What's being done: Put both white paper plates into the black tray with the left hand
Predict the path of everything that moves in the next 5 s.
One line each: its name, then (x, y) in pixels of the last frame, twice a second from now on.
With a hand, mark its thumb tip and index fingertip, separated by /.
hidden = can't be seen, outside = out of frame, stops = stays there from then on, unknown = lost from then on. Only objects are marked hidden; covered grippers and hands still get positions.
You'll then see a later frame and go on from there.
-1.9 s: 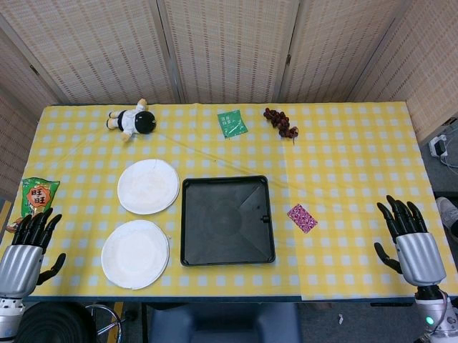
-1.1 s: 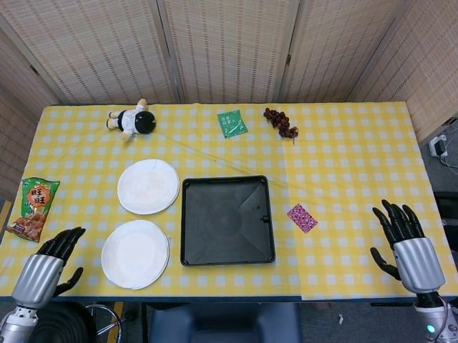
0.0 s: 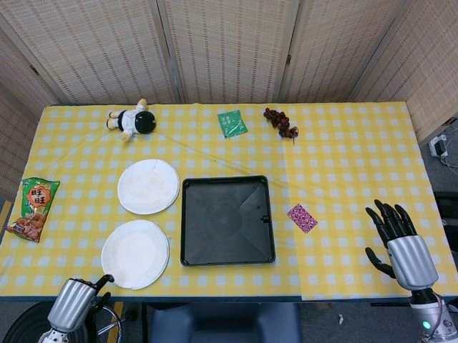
white paper plate: (135, 254) (135, 254) (135, 254) (135, 254) (136, 253) (138, 249) (138, 247) (135, 244) (126, 240) (126, 238) (160, 237)
left hand: (109, 293)/(112, 280) (119, 294)/(122, 283) (125, 291)/(129, 279) (125, 289)/(129, 278) (128, 286)/(131, 276) (131, 281)/(132, 275) (129, 277)/(130, 274) (124, 271)/(124, 268) (114, 263)/(114, 261) (114, 263)/(114, 260) (146, 261)/(147, 258)

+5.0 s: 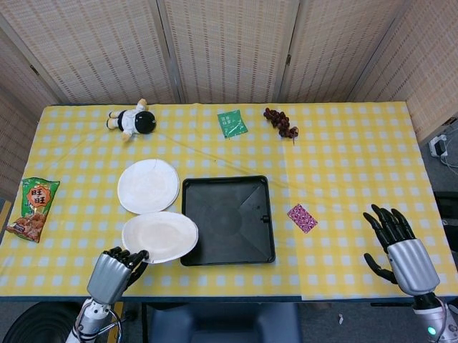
white paper plate: (160, 237) (193, 224) (220, 221) (230, 216) (231, 221) (227, 225) stops
left hand: (146, 261)/(147, 258) (179, 246)/(180, 242) (209, 239)/(210, 235) (218, 237)/(222, 229) (219, 245)/(232, 222) (214, 253)/(226, 225) (181, 233)/(190, 203) (150, 223)/(156, 205) (142, 218)/(145, 205) (145, 215)/(148, 204) (147, 212)/(149, 201)
right hand: (366, 254)/(364, 214) (371, 253)/(371, 212) (384, 250)/(388, 208) (388, 248)/(394, 205) (387, 248)/(393, 206) (384, 250)/(388, 208) (381, 252)/(384, 210) stops

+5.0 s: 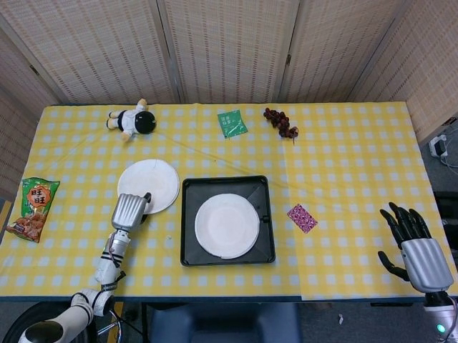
white paper plate: (148, 186) (149, 185) (155, 187) (176, 197) (205, 213) (223, 224) (231, 227) stops
left hand: (147, 212)/(149, 201) (147, 209)/(148, 203) (153, 211)/(154, 204) (169, 226)/(171, 218) (193, 243)/(197, 234) (213, 252)/(217, 242) (222, 255)/(226, 241) (223, 252)/(232, 232) (221, 258)/(237, 229) (184, 246)/(196, 216) (117, 252)/(115, 212)
right hand: (380, 252)/(381, 210) (379, 253)/(379, 211) (377, 255)/(377, 213) (375, 259)/(374, 217) (375, 261)/(374, 219) (381, 263)/(382, 219) (388, 264)/(391, 220) (391, 264)/(395, 220) (390, 264)/(393, 220) (383, 264)/(384, 221) (371, 263)/(369, 220)

